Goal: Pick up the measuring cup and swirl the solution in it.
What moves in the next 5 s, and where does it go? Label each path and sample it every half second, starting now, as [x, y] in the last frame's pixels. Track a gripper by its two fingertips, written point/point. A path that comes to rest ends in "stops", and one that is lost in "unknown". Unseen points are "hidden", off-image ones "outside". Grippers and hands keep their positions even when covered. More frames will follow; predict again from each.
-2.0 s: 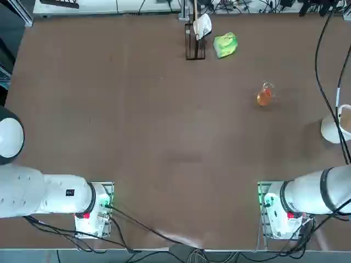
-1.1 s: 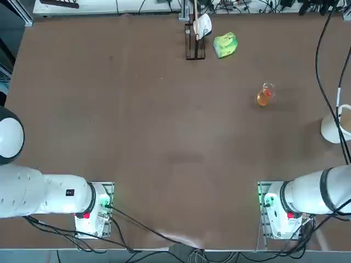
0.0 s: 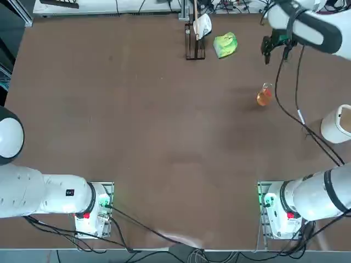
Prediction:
right gripper: [267, 64]/[285, 60] [264, 83]/[280, 77] [263, 90]/[278, 84] [262, 96]/[277, 89] [261, 98]/[276, 92] [261, 99]/[275, 93] stops

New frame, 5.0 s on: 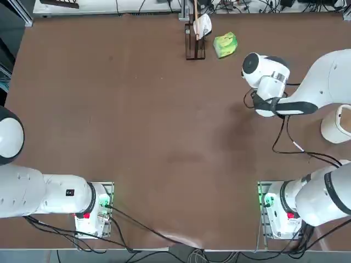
right gripper: [263, 98]/[273, 94] [263, 97]/[273, 93] [263, 95]/[273, 92] [262, 93]/[272, 90] [262, 91]/[272, 88] [262, 89]/[271, 86] [263, 87]/[270, 84] [264, 86]/[269, 84] [268, 91]/[271, 87] stops

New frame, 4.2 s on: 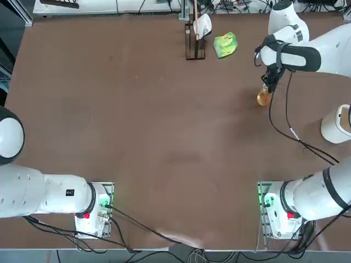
right gripper: [269, 93]/[273, 89] [268, 92]/[272, 88] [267, 91]/[272, 88] [267, 90]/[272, 87] [267, 87]/[272, 85] [267, 84]/[272, 82] [268, 84]/[273, 82] [270, 86]/[275, 84] [272, 88]/[277, 85] [268, 87]/[275, 84] [264, 86]/[274, 82]

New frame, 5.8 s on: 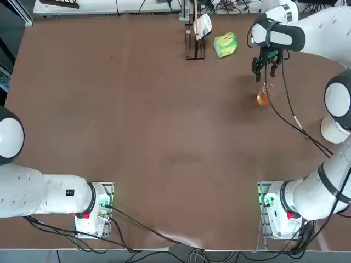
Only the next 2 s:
right gripper: [258, 82]/[273, 77] [261, 70]/[276, 64] [270, 50]/[286, 44] [284, 32]/[302, 29] [296, 19]/[316, 19]

